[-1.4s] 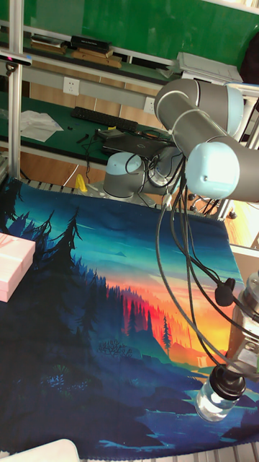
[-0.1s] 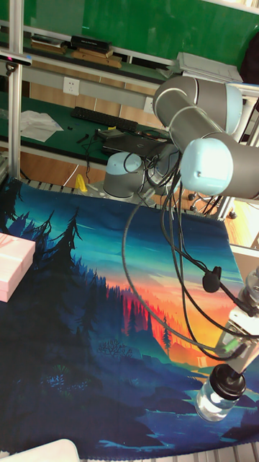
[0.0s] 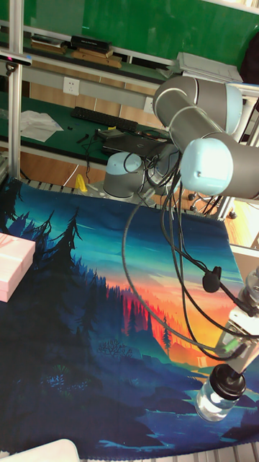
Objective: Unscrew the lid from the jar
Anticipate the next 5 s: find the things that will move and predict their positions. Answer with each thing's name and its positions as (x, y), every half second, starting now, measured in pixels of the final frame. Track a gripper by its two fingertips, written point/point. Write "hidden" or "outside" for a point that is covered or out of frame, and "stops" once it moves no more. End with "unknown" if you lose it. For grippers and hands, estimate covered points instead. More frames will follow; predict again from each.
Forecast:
black jar lid with knob: (228, 381) (228, 381) (227, 381) (227, 381) (228, 382) (226, 383) (223, 383) (221, 384) (219, 386) (217, 386) (215, 385)
clear glass jar: (216, 400) (216, 400) (216, 400) (216, 400) (216, 401) (214, 402) (211, 402) (208, 404) (205, 406) (203, 405) (202, 404)
two-finger robot gripper: (227, 380)/(238, 362) (225, 376)/(239, 367) (222, 372)/(241, 373) (219, 369)/(242, 377) (225, 375)/(242, 381) (225, 378)/(241, 381) (223, 380)/(238, 381) (221, 383)/(235, 380) (221, 388)/(230, 377) (221, 388)/(225, 375) (223, 388)/(219, 375)

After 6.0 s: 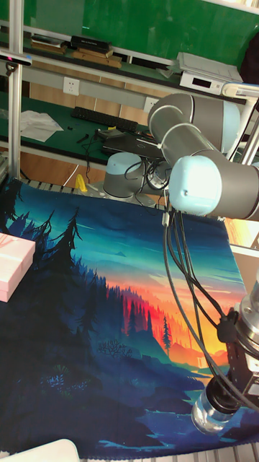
black jar lid with knob: (224, 394) (223, 392) (222, 390) stops
two-finger robot gripper: (236, 395)/(223, 385) (235, 393)/(222, 384) (235, 390)/(220, 382) (238, 389)/(222, 378) (244, 387)/(229, 372) (249, 383)/(240, 365) (243, 381)/(241, 363) (237, 379)/(242, 362) (232, 378)/(242, 360) (226, 384)/(237, 367) (222, 388)/(234, 372)

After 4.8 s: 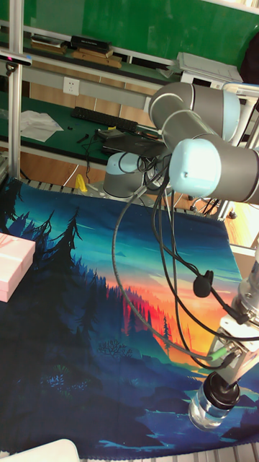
two-finger robot gripper: (222, 388)/(234, 371) (222, 389)/(234, 374) (223, 390)/(234, 376) (224, 391)/(234, 379) (224, 391)/(231, 378) (225, 391)/(229, 378) (227, 392)/(227, 378) (229, 392)/(224, 379) (232, 392)/(222, 381) (234, 391)/(220, 383) (235, 390)/(220, 384)

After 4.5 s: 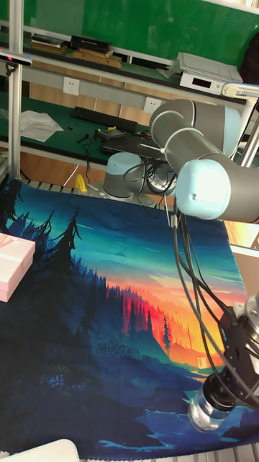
two-finger robot gripper: (234, 391)/(220, 383) (235, 390)/(220, 384) (236, 390)/(219, 386) (236, 391)/(220, 382) (237, 393)/(220, 379) (232, 393)/(223, 377) (225, 394)/(227, 376) (221, 394)/(231, 377) (221, 395)/(233, 378) stops

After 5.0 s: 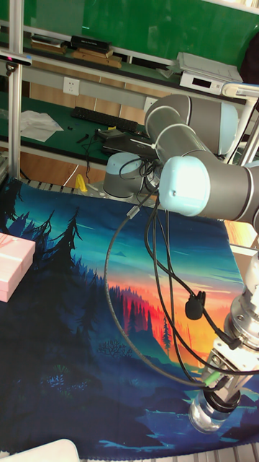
black jar lid with knob: (222, 393) (222, 393) (222, 393) (222, 393) (220, 391) (219, 390) (220, 393) (221, 395) (222, 398) (223, 400) (222, 400)
clear glass jar: (210, 412) (210, 412) (210, 412) (210, 412) (208, 411) (207, 410) (208, 412) (209, 414) (209, 417) (211, 419) (211, 419)
two-finger robot gripper: (220, 396)/(233, 380) (221, 395)/(233, 381) (222, 395)/(233, 382) (223, 394)/(233, 383) (222, 394)/(230, 381) (222, 393)/(227, 380) (226, 395)/(226, 382) (230, 397)/(224, 386) (234, 399)/(222, 389) (237, 398)/(221, 392) (238, 399)/(216, 392)

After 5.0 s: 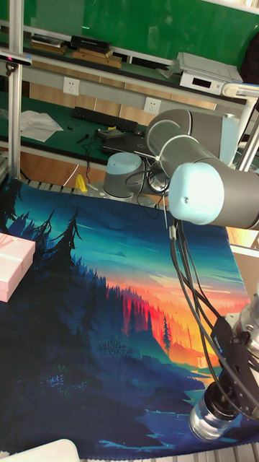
two-finger robot gripper: (238, 399)/(216, 392) (234, 402)/(219, 389) (230, 404)/(222, 386) (226, 399)/(228, 382) (222, 389)/(235, 378) (217, 379)/(242, 373) (217, 384)/(242, 379) (217, 390)/(241, 386) (216, 395)/(241, 392) (219, 397)/(239, 394) (221, 397)/(238, 394)

